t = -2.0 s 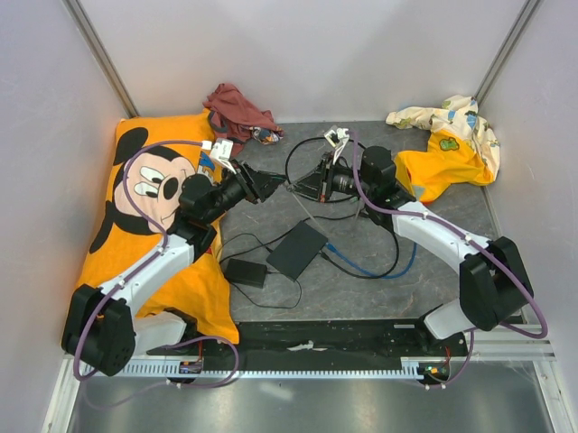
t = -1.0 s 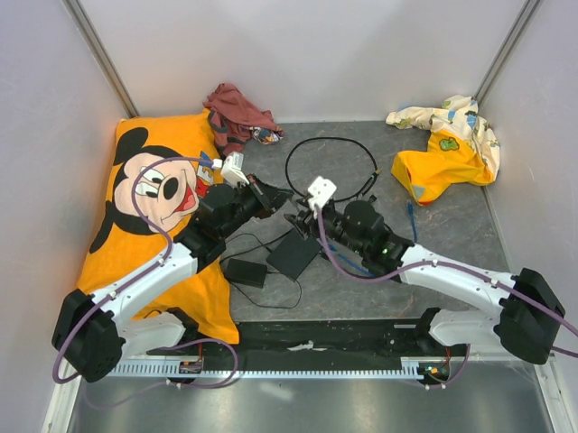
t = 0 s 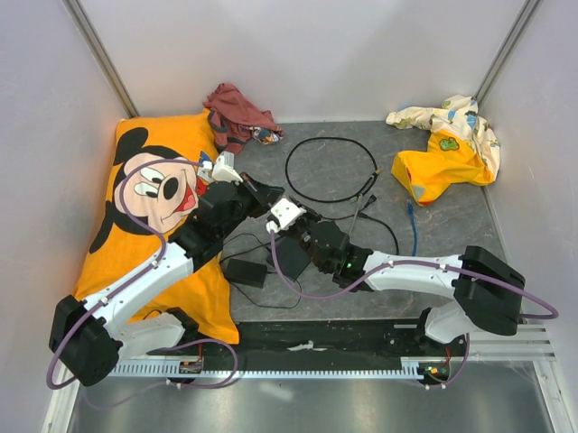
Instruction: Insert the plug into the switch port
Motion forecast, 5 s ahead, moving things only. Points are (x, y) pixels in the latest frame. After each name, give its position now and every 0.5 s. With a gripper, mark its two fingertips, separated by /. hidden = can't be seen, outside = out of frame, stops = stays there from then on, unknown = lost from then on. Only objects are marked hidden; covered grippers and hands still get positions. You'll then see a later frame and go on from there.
grey network cable: (325, 226) (326, 227) (357, 247) (369, 258) stops
robot's left gripper: (281, 189)/(281, 189) (273, 192)/(284, 189) (275, 209)/(293, 214) (279, 224)/(296, 231) (282, 231)/(299, 237) (283, 234)/(299, 241) stops
robot's right gripper: (283, 202)/(289, 196) (294, 210)/(294, 210) (322, 264)/(322, 264) (321, 273)/(321, 273) (323, 268)/(323, 268) (321, 268)/(321, 268) (320, 267)/(320, 267) (320, 266)/(320, 266) (319, 266)/(319, 266) (319, 262)/(319, 262) (316, 261)/(316, 261)

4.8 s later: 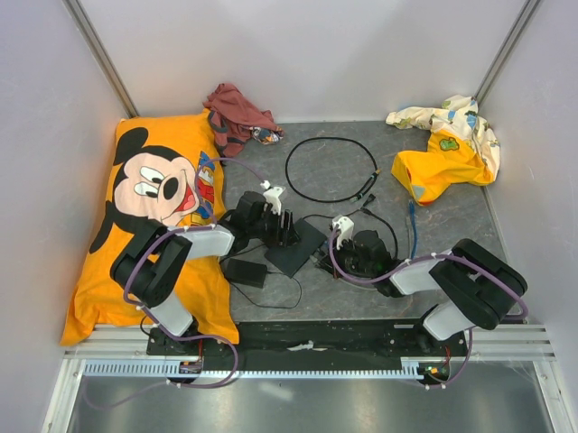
black network cable: (331, 170) (331, 170) (331, 170) (331, 170) (331, 170) (331, 170) (329, 168) (356, 143) (360, 168) (363, 189) (361, 188)
robot's left gripper: (287, 235)/(301, 240) (287, 232)/(302, 234) (285, 228)/(300, 227) (279, 224)/(300, 225) (249, 190)/(275, 197) (228, 188)/(256, 199) (223, 190)/(252, 201) (223, 190)/(250, 200) (253, 194)/(274, 205) (295, 204)/(311, 209) (299, 199)/(314, 201)
robot's right gripper: (317, 262)/(317, 262) (316, 258)/(316, 258) (313, 254)/(313, 254) (310, 235)/(325, 225) (353, 177)/(374, 176) (363, 175)/(374, 178) (369, 160)/(369, 160) (410, 79)/(410, 79) (348, 185)/(348, 185) (327, 211)/(327, 211) (315, 218)/(315, 218)

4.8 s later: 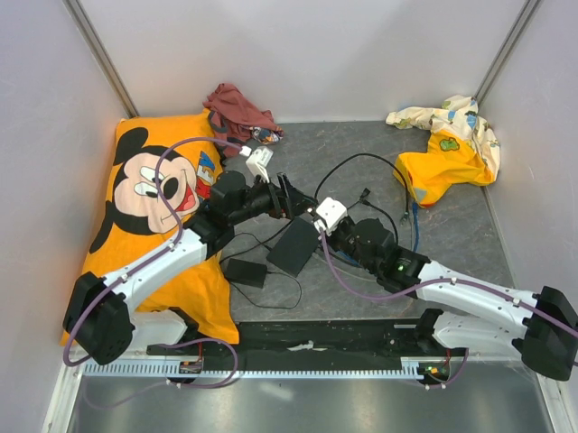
black network cable: (361, 189) (361, 188) (360, 189) (359, 191) (362, 197) (362, 199) (362, 199) (361, 197) (371, 207) (370, 225) (357, 240)
robot's left gripper: (300, 198)/(316, 200) (302, 202)/(310, 202) (306, 208)/(306, 208) (310, 216)/(310, 216) (310, 214)/(310, 214) (310, 213)/(310, 213) (310, 213)/(310, 213) (289, 204)/(300, 216) (276, 224)/(295, 231) (275, 235)/(295, 240) (276, 243)/(295, 247)
robot's right gripper: (317, 218)/(317, 218) (311, 218)/(311, 218) (308, 219)/(309, 219) (307, 231)/(320, 216) (315, 222)/(322, 209) (311, 220)/(313, 213) (310, 218)/(310, 218) (317, 234)/(317, 234) (320, 270)/(320, 270) (316, 268)/(316, 268) (314, 272)/(314, 272)

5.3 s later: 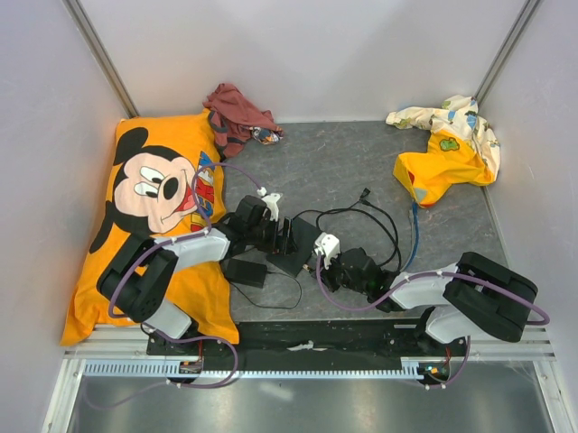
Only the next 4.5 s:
robot's left gripper: (277, 244)/(297, 249) (278, 244)/(297, 248) (278, 245)/(297, 247) (279, 245)/(298, 247) (279, 245)/(298, 247) (279, 244)/(299, 247) (282, 240)/(302, 242) (274, 223)/(295, 223) (228, 182)/(255, 180) (132, 183)/(170, 178)
robot's right gripper: (313, 272)/(313, 272) (313, 271)/(313, 271) (313, 272)/(313, 272) (313, 272)/(313, 272) (313, 270)/(313, 270) (310, 269)/(310, 269) (311, 265)/(311, 265) (304, 261)/(314, 252) (326, 190)/(355, 183) (437, 160)/(474, 175)

